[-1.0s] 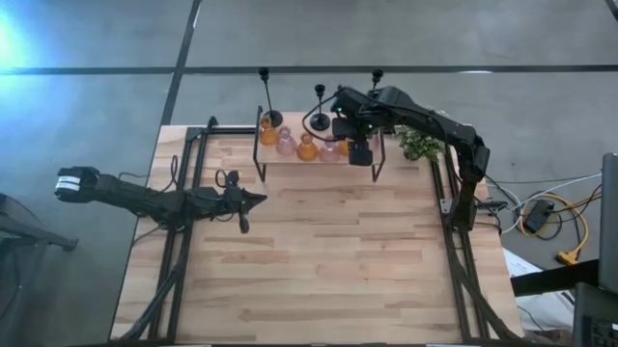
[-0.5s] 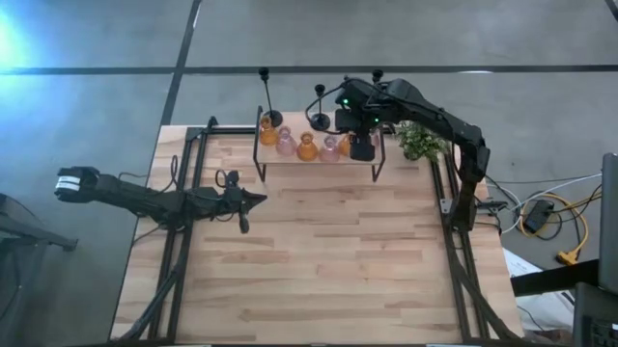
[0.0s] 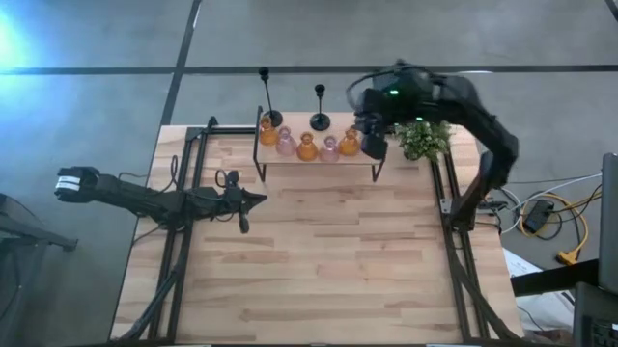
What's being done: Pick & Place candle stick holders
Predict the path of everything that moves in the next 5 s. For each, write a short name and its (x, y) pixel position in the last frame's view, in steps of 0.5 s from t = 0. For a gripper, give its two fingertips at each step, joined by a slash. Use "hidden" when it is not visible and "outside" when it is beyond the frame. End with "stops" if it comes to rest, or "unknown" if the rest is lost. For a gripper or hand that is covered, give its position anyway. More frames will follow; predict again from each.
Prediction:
robot's left gripper: (266, 196)/(267, 197) (266, 196)/(267, 197) (266, 196)/(267, 197) (266, 196)/(267, 197) (266, 196)/(267, 197) (266, 196)/(267, 197) (266, 197)/(266, 197) (251, 190)/(251, 191) (245, 210)/(245, 211) (245, 205)/(245, 206) (245, 205)/(245, 206)
robot's right gripper: (353, 127)/(356, 117) (374, 142)/(375, 140) (381, 170)/(381, 169) (385, 195)/(385, 195) (388, 209)/(388, 209) stops

